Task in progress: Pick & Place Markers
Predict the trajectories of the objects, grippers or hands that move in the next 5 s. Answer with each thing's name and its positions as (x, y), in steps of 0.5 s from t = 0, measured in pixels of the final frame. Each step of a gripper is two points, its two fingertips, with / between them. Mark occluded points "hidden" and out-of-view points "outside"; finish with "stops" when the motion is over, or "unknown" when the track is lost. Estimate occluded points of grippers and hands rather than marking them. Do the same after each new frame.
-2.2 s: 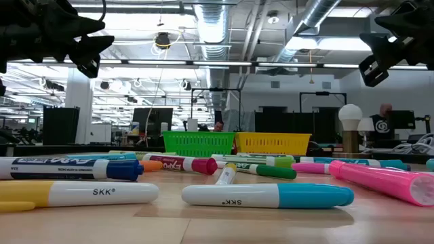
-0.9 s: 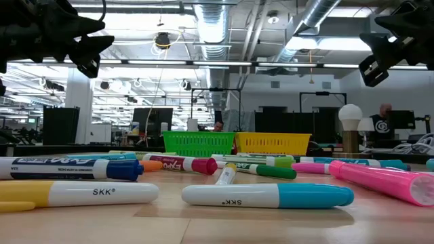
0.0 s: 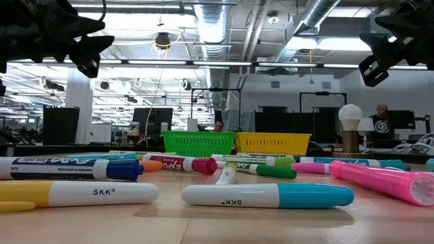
robot's left gripper: (115, 39)/(105, 27) (115, 39)/(105, 27) (115, 39)/(105, 27) (115, 38)/(105, 26) (120, 17)/(110, 2) (162, 48)/(157, 34) (172, 51)/(168, 35) (152, 104)/(151, 101) (145, 139)/(143, 140) (147, 140)/(147, 141) (149, 140)/(148, 142)

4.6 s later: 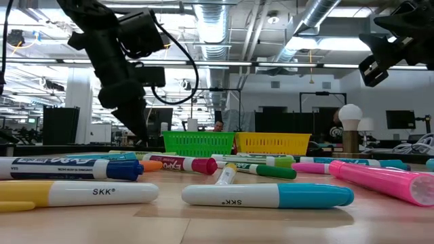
robot's left gripper: (147, 140)/(146, 141) (148, 145)/(146, 147) (148, 152)/(147, 154) (144, 159)/(142, 162) (149, 157)/(147, 160) (150, 157)/(149, 159) (144, 153)/(144, 153) (140, 119)/(140, 119) (151, 128)/(146, 134) (154, 141)/(150, 146) (157, 145)/(152, 149)

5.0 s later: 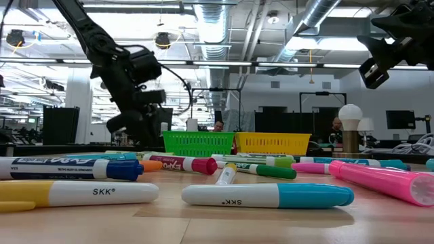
black marker: (145, 150) (145, 150) (145, 150) (145, 150) (145, 150) (145, 150) (145, 150) (142, 149) (145, 113) (175, 92) (204, 102)
robot's left gripper: (157, 145)/(152, 149) (162, 154)/(158, 158) (156, 153)/(155, 156) (156, 140)/(160, 140) (144, 154)/(149, 154) (140, 160)/(146, 160) (142, 160)/(144, 161) (144, 157)/(146, 157) (149, 116)/(151, 115) (188, 72)/(189, 70) (216, 94)/(217, 93)

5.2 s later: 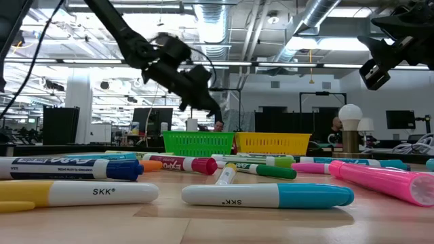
robot's left gripper: (218, 111)/(219, 109) (208, 130)/(210, 129) (207, 138)/(208, 137) (207, 129)/(210, 127) (213, 33)/(213, 24) outside outside (160, 40)/(169, 18) (180, 38)/(191, 19) (152, 53)/(169, 40) (116, 108)/(133, 102)
robot's right gripper: (371, 27)/(359, 40) (370, 27)/(358, 41) (370, 27)/(358, 41) (370, 27)/(358, 41) (370, 27)/(358, 41) (370, 27)/(358, 41) (370, 27)/(358, 41) (367, 29)/(356, 42) (360, 33)/(351, 45) (357, 38)/(348, 50) (357, 38)/(348, 50)

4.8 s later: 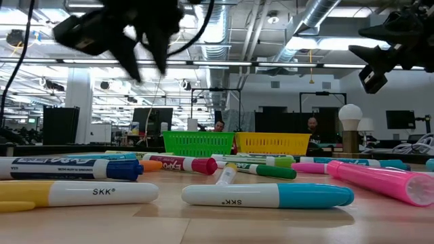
white marker with orange cap: (125, 167) (125, 167) (125, 167) (125, 167) (125, 167) (128, 165) (133, 161) (138, 157) (157, 91) (181, 32) (197, 55)
magenta Expo marker: (180, 163) (180, 163) (180, 163) (180, 163) (180, 163) (181, 163) (185, 163) (190, 163) (200, 162) (208, 161) (208, 161)
thin dark green Expo marker: (256, 169) (256, 169) (256, 169) (256, 169) (256, 169) (256, 169) (256, 169) (256, 169) (264, 169) stops
robot's left gripper: (137, 86)/(157, 77) (121, 129)/(135, 126) (124, 142)/(136, 142) (117, 175)/(127, 178) (124, 173)/(135, 176) (126, 173)/(137, 176) (127, 173)/(137, 176) (134, 173)/(138, 174) (165, 80)/(169, 76) (177, 31)/(181, 28) (200, 52)/(203, 51)

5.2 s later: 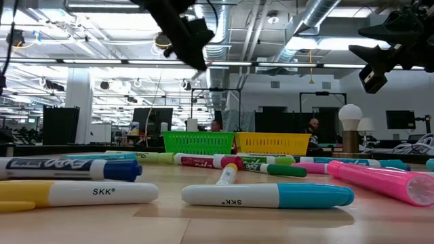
white marker with orange cap: (201, 70) (211, 107) (212, 126) hidden hidden hidden hidden hidden hidden hidden hidden
robot's left gripper: (203, 71)/(205, 71) (210, 107)/(212, 107) (211, 127)/(212, 128) (207, 135)/(209, 136) (205, 136)/(206, 136) (206, 137)/(207, 138) (205, 138)/(206, 139) (201, 105)/(204, 107) (201, 19)/(205, 10) (202, 3)/outside outside

